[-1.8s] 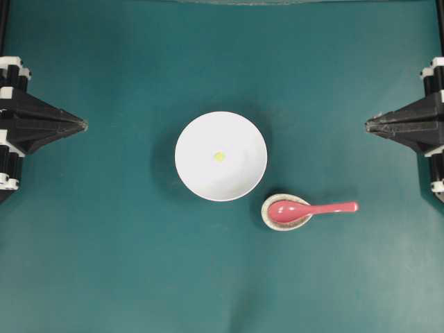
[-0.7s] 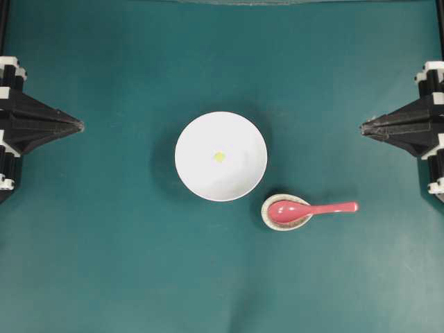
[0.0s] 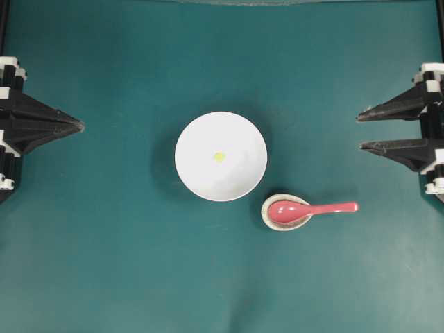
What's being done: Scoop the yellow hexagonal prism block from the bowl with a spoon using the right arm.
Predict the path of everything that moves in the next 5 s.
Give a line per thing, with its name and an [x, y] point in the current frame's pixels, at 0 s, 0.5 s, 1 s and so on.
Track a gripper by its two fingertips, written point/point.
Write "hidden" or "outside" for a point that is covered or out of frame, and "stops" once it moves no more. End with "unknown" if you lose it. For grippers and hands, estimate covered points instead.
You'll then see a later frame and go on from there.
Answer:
red spoon: [309, 210] [309, 210] [309, 210] [309, 210] [309, 210] [309, 210] [309, 210] [307, 211] [305, 212] [305, 210] [298, 192]
robot's right gripper: [369, 156]/[364, 106] [339, 177]/[334, 132] [323, 203]/[318, 162] [326, 222]/[321, 182] [324, 225]/[321, 187] [325, 224]/[322, 187] [326, 226]/[322, 189] [326, 226]/[322, 189] [323, 221]/[320, 197] [325, 223]/[322, 199] [317, 202]/[316, 178]

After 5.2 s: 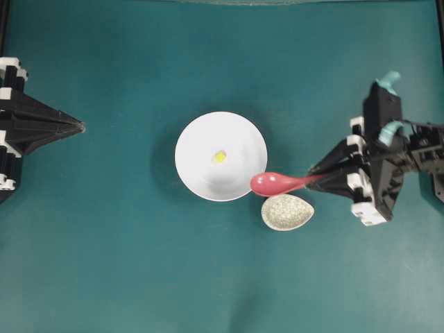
red spoon: [294, 183] [282, 154] [262, 145] [253, 152] [251, 155] [238, 156] [228, 147] [221, 144] [218, 145] [221, 138] [229, 124]
yellow hexagonal block: [219, 157] [219, 157] [219, 157] [219, 157] [219, 157] [208, 154] [195, 148] [190, 146] [187, 147] [192, 139] [202, 124]
robot's right gripper: [312, 192]/[312, 169] [298, 164]/[301, 142] [276, 155]/[282, 134] [266, 161]/[272, 140] [264, 165]/[270, 145] [246, 160]/[252, 139] [234, 153]/[240, 132] [227, 150]/[233, 129] [225, 153]/[232, 131] [220, 147]/[226, 124] [233, 134]/[238, 109]

